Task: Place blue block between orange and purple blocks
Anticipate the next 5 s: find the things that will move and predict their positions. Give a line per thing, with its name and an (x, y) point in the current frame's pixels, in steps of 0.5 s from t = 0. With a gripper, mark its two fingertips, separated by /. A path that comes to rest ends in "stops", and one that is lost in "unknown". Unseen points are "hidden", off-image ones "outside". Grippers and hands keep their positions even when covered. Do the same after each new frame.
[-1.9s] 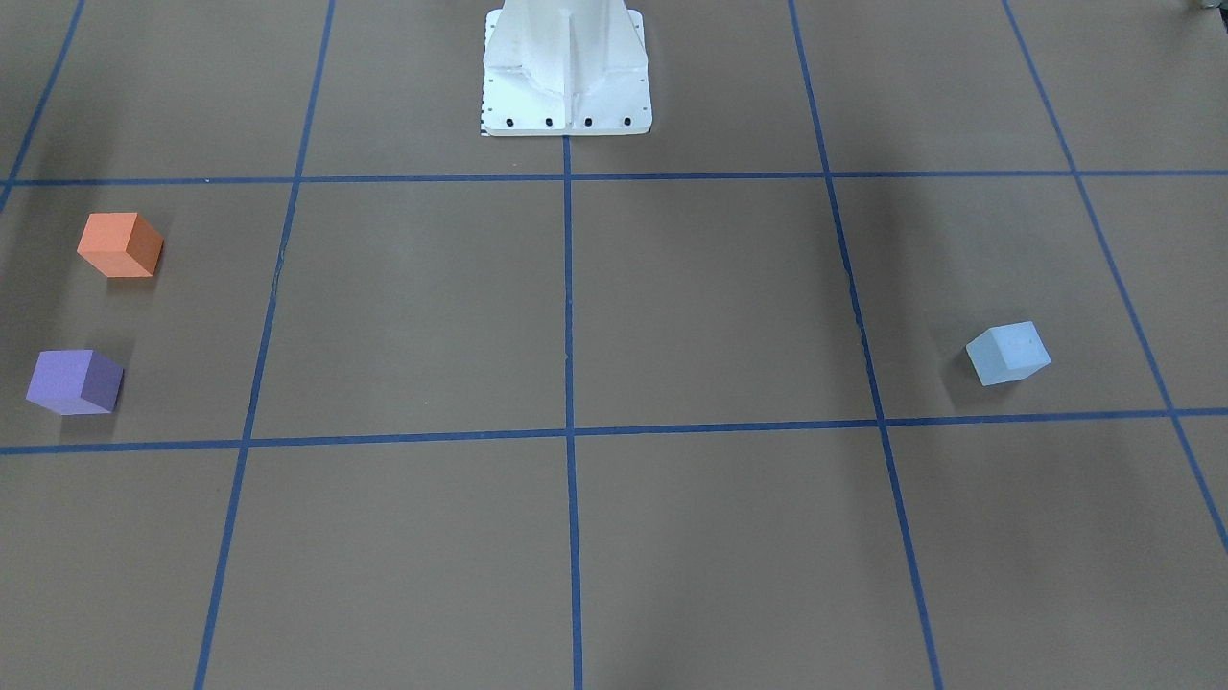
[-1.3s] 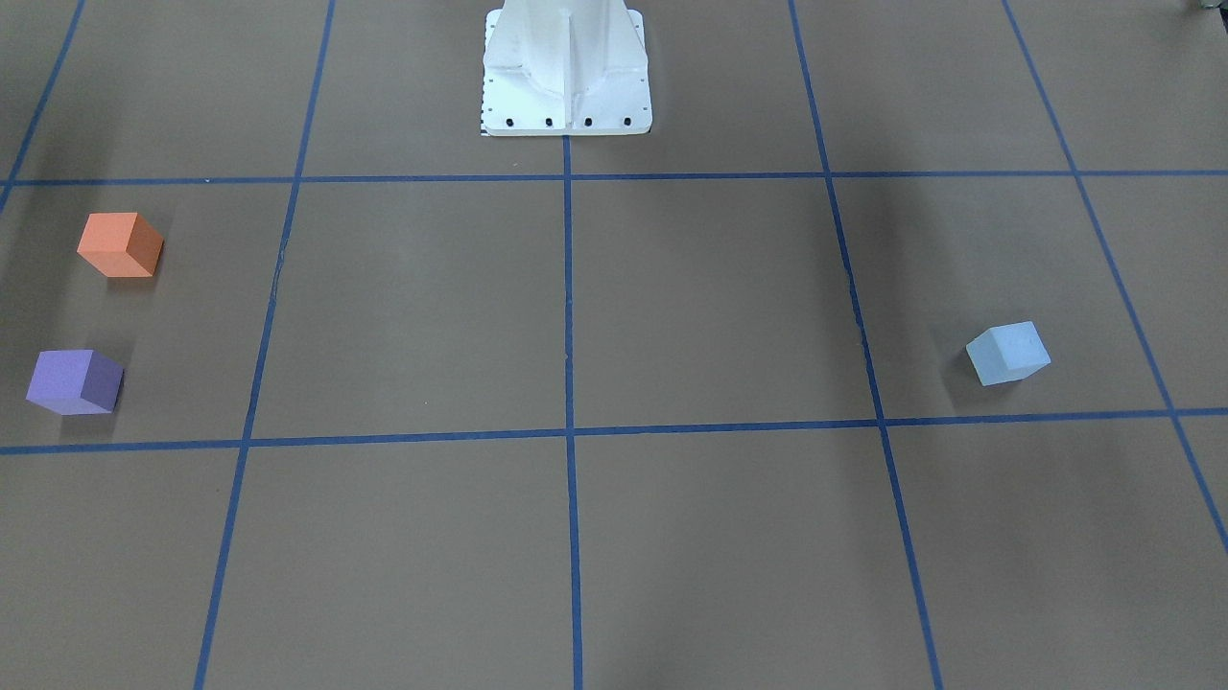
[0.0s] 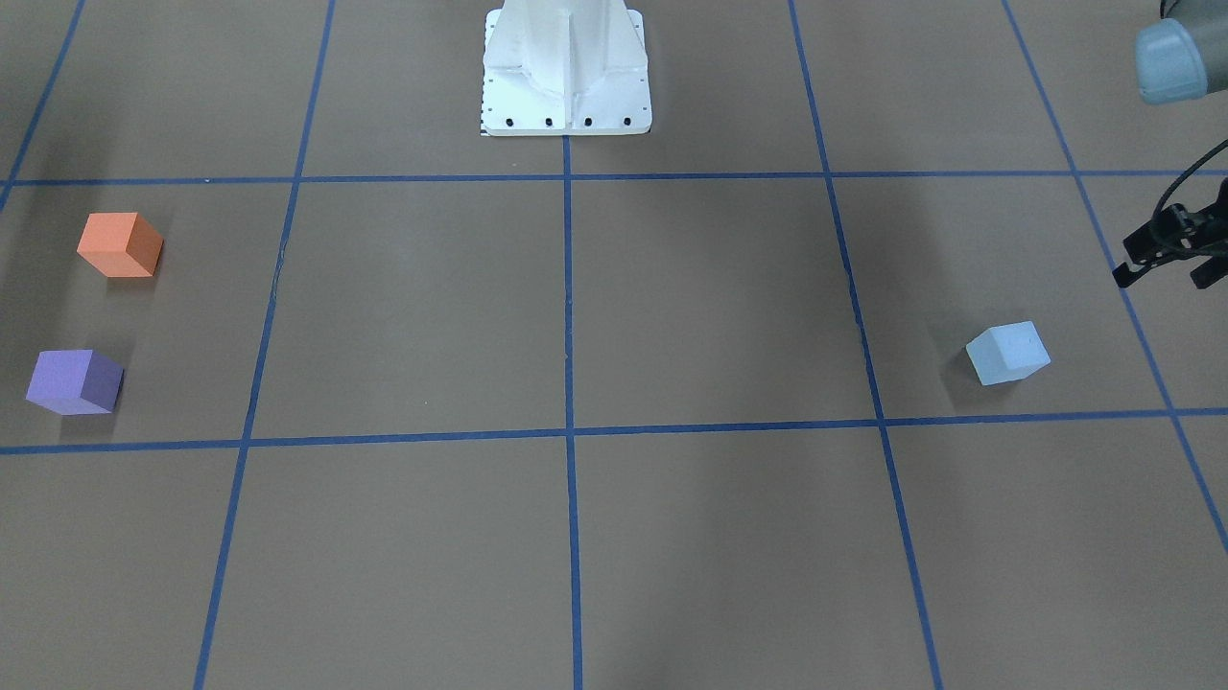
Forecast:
light blue block: (1007, 353) (1007, 353) (1007, 353) (1007, 353) (1000, 353) (966, 353) (933, 353) (873, 348) (707, 323) (587, 313) (568, 333)
robot's left gripper: (1195, 285)/(1122, 283) (1105, 319)/(1038, 326) (1067, 340)/(1003, 346) (1055, 345)/(991, 351) (1044, 348)/(981, 354) (1029, 353)/(987, 356) (1005, 352)/(963, 355) (889, 339)/(843, 342) (702, 295)/(658, 294) (593, 312)/(550, 313) (585, 333)/(542, 335)

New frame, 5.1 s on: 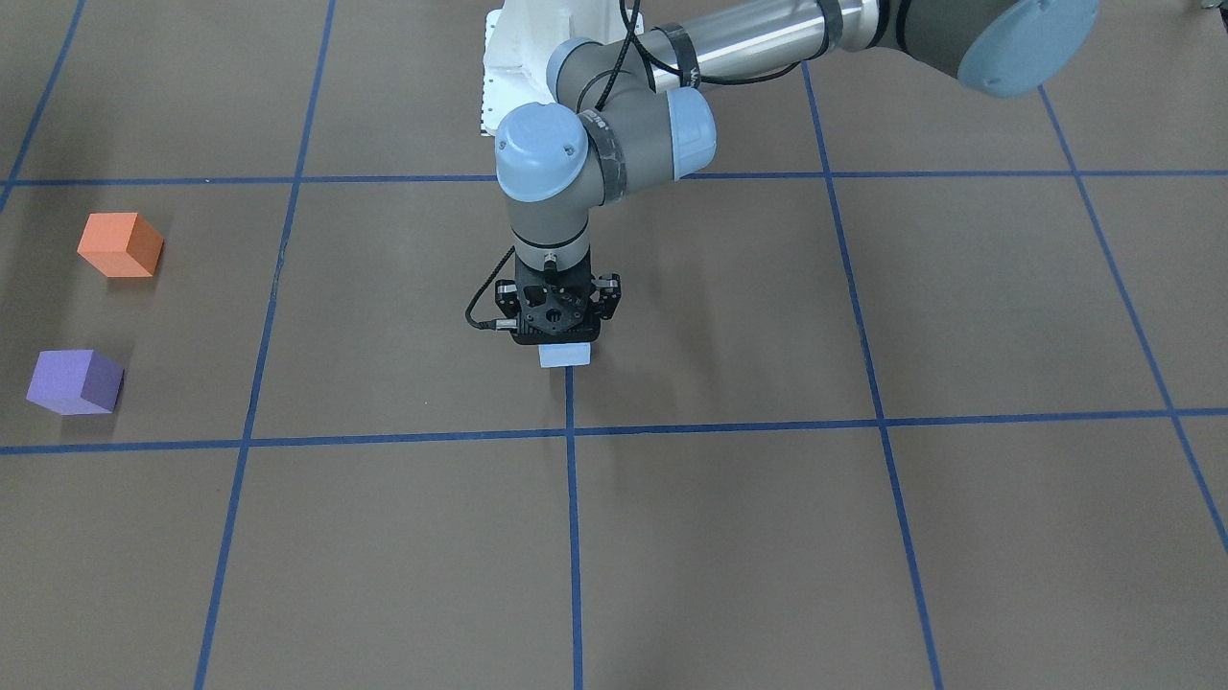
robot's left gripper: (586, 335)/(543, 337) (593, 339)/(550, 341) (606, 337)/(538, 341) (657, 352)/(582, 355) (796, 353)/(719, 350) (963, 333)/(882, 323) (1091, 320)/(1006, 309) (1116, 317)/(1031, 306) stops
robot's right gripper: outside outside outside outside outside (221, 320)/(124, 327) (459, 278)/(373, 286) (584, 299)/(507, 307) (603, 321)/(532, 331) (602, 324)/(535, 334) (605, 329)/(539, 340)

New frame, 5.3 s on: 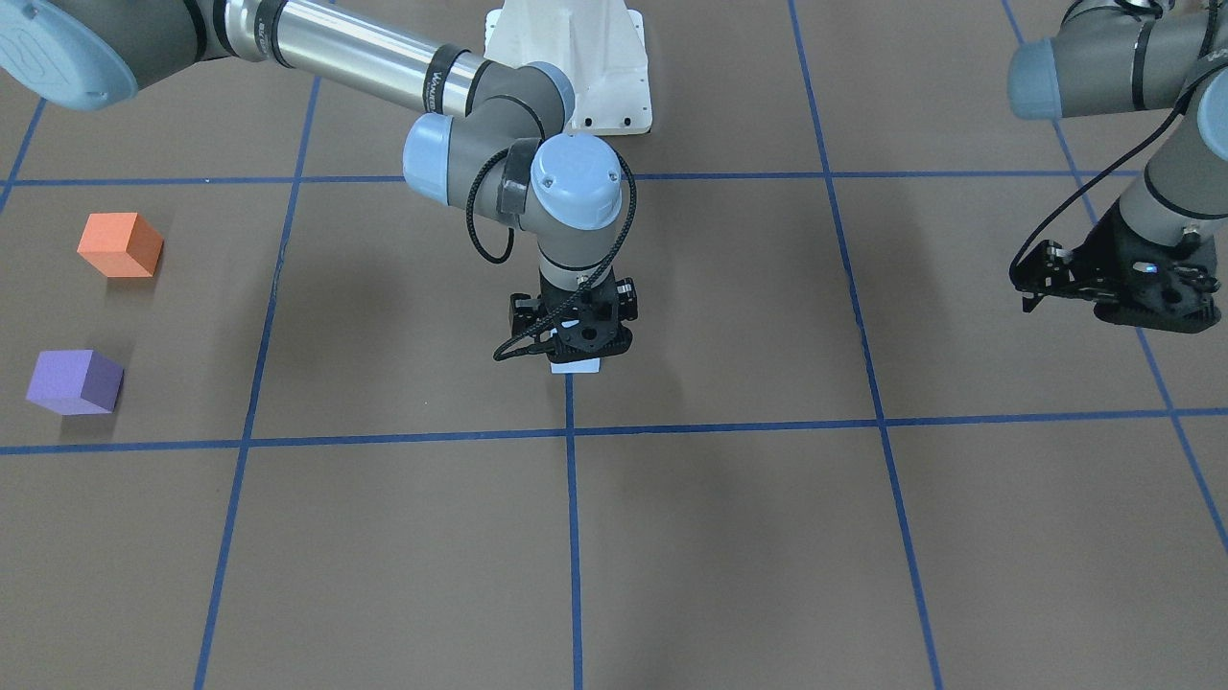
light blue block: (574, 341) (574, 335) (574, 330) (510, 316) (330, 289) (197, 272) (117, 268) (80, 277) (76, 297) stops
robot's right gripper: (604, 332)/(539, 343) (599, 341)/(544, 349) (602, 339)/(558, 345) (544, 292)/(494, 294) (353, 274)/(296, 277) (203, 266)/(144, 272) (124, 260)/(68, 265) (109, 278)/(56, 281) (103, 301)/(52, 304) stops

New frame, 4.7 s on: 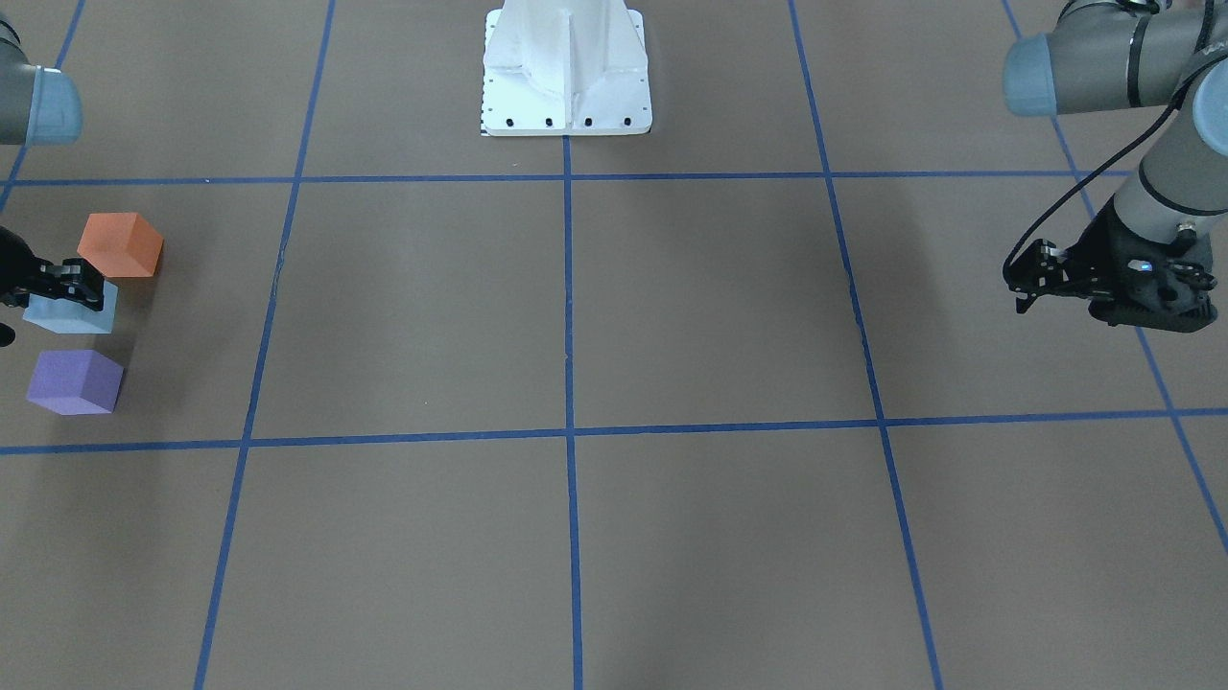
light blue block: (71, 301) (85, 302) (93, 304) (95, 306) stops
robot's left gripper: (1110, 320)/(1024, 309) (1109, 320)/(1024, 309) (1109, 321)/(1024, 309) (1108, 320)/(1023, 309) (1108, 320)/(1023, 309) (1108, 320)/(1023, 309) (1109, 320)/(1023, 308) (1109, 319)/(1023, 307) (1149, 307)/(1061, 292) outside/(1194, 274) outside
robot's right gripper: (99, 304)/(48, 308) (115, 305)/(65, 309) (119, 308)/(71, 310) (119, 310)/(70, 312) (122, 313)/(74, 315) (123, 314)/(76, 315) (132, 309)/(56, 312) (97, 298)/(17, 301) outside outside outside

